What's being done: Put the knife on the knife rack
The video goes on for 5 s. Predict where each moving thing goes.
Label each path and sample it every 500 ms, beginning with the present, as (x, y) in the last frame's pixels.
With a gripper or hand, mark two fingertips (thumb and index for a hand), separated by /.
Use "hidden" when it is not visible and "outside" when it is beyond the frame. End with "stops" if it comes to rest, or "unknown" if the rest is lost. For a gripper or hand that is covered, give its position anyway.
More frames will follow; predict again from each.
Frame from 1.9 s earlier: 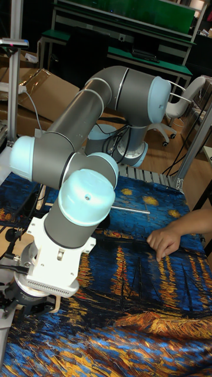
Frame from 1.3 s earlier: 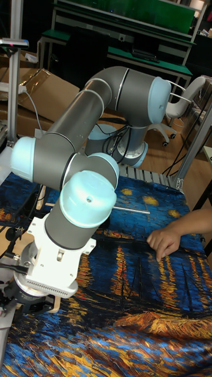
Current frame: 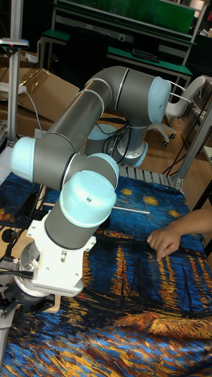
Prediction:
black two-finger gripper: (1, 316)/(19, 315) (0, 315)/(16, 315) (0, 314)/(14, 316) (0, 314)/(13, 317) (0, 313)/(12, 319) (0, 312)/(11, 319) (0, 311)/(10, 319) (0, 311)/(9, 319) (0, 311)/(8, 319) (0, 310)/(6, 319) (0, 310)/(5, 319)

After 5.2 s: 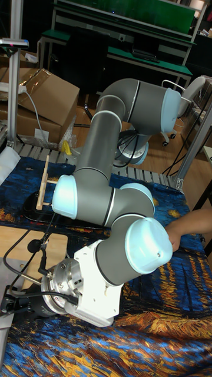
steel cleaver knife: (7, 300) (7, 300) (7, 300) (7, 300) (7, 300) (6, 299) (4, 297) (3, 297) (2, 291) (1, 285) (0, 282)
black two-finger gripper: (0, 310)/(4, 319) (0, 311)/(3, 320) (0, 313)/(2, 321) (0, 315)/(1, 322) (0, 315)/(1, 322) (0, 318)/(1, 323) (0, 320)/(1, 323) (0, 321)/(1, 324) (0, 316)/(0, 319) (0, 311)/(0, 313) (0, 305)/(0, 307)

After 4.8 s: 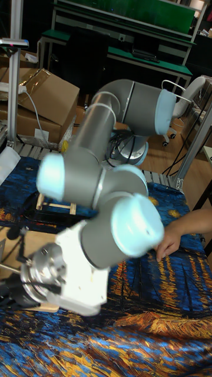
steel cleaver knife: (0, 282) (1, 282) (11, 288) (28, 291) (50, 284) (68, 278) (80, 272) (91, 267) (94, 261) (90, 251) (89, 230)
black two-finger gripper: (0, 308)/(0, 310) (0, 301)/(0, 303) (11, 299)/(13, 300) (29, 294)/(32, 295) (51, 284)/(54, 285) (69, 276)/(72, 277) (80, 270)/(83, 271) (91, 265)/(94, 265) (93, 258)/(96, 259) (90, 248)/(94, 249) (90, 224)/(94, 224)
human hand: (163, 256)/(158, 261) (163, 256)/(159, 261) (163, 256)/(159, 261) (163, 256)/(159, 261) (163, 256)/(159, 261) (163, 256)/(159, 261) (164, 257)/(160, 260) (164, 257)/(160, 260) (166, 257)/(162, 257) (168, 258)/(164, 254) (168, 258)/(164, 254)

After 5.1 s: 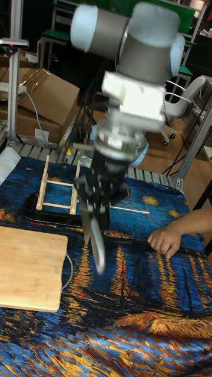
steel cleaver knife: (89, 225) (85, 208) (81, 193) (77, 175) (74, 161) (74, 164) (74, 167) (74, 167) (74, 167) stops
black two-finger gripper: (90, 219)/(94, 219) (86, 200)/(89, 201) (83, 187)/(86, 187) (79, 172)/(83, 171) (77, 160)/(81, 159) (82, 162)/(84, 161) (85, 164)/(87, 162) (87, 165)/(88, 163) (87, 164)/(87, 162) (85, 164)/(86, 162) (84, 163)/(85, 161)

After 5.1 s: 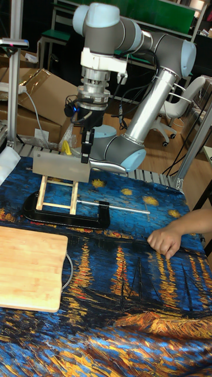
steel cleaver knife: (72, 167) (71, 171) (71, 175) (70, 178) (70, 181) (70, 181) (68, 177) (68, 181) (69, 187) (69, 190) (68, 189)
black two-finger gripper: (84, 163)/(85, 161) (84, 167)/(84, 165) (83, 172)/(84, 170) (83, 175)/(83, 173) (82, 178)/(83, 176) (81, 178)/(82, 176) (80, 176)/(80, 174) (79, 179)/(80, 177) (79, 184)/(80, 182) (79, 186)/(80, 184) (77, 185)/(78, 183)
human hand: (168, 258)/(164, 254) (168, 258)/(164, 254) (168, 258)/(164, 254) (168, 258)/(164, 254) (168, 258)/(164, 254) (168, 258)/(164, 254) (168, 258)/(164, 254) (168, 258)/(164, 254) (168, 258)/(164, 254) (167, 257)/(163, 253) (164, 253)/(160, 249)

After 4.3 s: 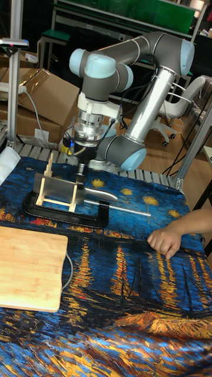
steel cleaver knife: (69, 190) (68, 190) (68, 189) (68, 189) (68, 189) (69, 189) (69, 189) (70, 188) (72, 189) (75, 190) (77, 191)
wooden knife rack: (61, 186) (62, 186) (62, 185) (63, 184) (63, 184) (64, 184) (65, 184) (65, 184) (67, 185) (69, 185) (71, 185)
black C-clamp: (76, 210) (76, 210) (76, 210) (76, 210) (76, 210) (77, 210) (78, 209) (79, 209) (81, 209) (83, 210) (85, 210)
black two-finger gripper: (79, 187)/(80, 185) (78, 185)/(79, 184) (76, 184)/(77, 182) (75, 184)/(77, 182) (76, 184)/(77, 182) (76, 184)/(78, 182) (76, 184)/(78, 182) (76, 184)/(78, 182) (74, 175)/(78, 173) (72, 166)/(77, 165) (70, 159)/(77, 158)
human hand: (168, 258)/(164, 254) (165, 254)/(161, 250) (163, 251)/(158, 247) (157, 244)/(152, 240) (148, 234)/(141, 228) (139, 224)/(131, 216) (133, 217)/(125, 209) (134, 217)/(126, 208) (121, 207)/(114, 196) (109, 198)/(102, 184) (98, 190)/(93, 175)

